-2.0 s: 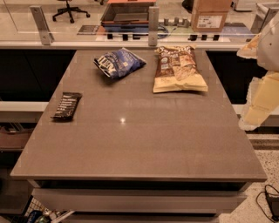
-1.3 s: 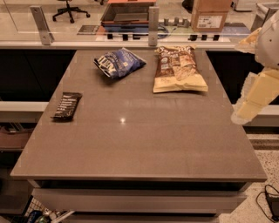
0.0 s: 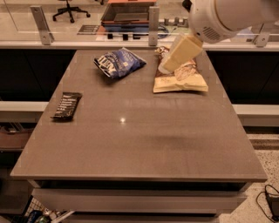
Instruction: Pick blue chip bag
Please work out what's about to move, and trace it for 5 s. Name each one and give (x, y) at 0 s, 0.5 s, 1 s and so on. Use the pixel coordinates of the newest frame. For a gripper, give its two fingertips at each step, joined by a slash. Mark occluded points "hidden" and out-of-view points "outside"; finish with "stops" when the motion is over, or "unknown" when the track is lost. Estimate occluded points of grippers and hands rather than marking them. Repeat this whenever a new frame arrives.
robot gripper: (163, 71)/(188, 17) (166, 71)/(192, 15) (162, 68)/(183, 17) (153, 64)/(168, 20) (139, 62)/(146, 24) (128, 63)/(135, 27) (118, 67)/(124, 30) (116, 73)/(118, 30) (122, 75)/(119, 33) (126, 77)/(121, 36) (122, 79)/(117, 38)

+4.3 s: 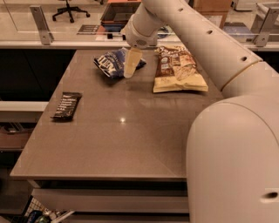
blue chip bag: (119, 64) (119, 64) (119, 64) (119, 64) (119, 64) (118, 65) (116, 64) (115, 63) (111, 61) (111, 56) (109, 48)
robot gripper: (128, 76)/(122, 35) (124, 78)/(118, 37) (120, 80)/(115, 40) (117, 84)/(112, 44) (116, 84)/(110, 51) (115, 79)/(110, 57) (115, 72)/(111, 61) (114, 71)/(111, 61) (110, 68)/(107, 59) (109, 61)/(107, 52) (108, 52)/(105, 42)

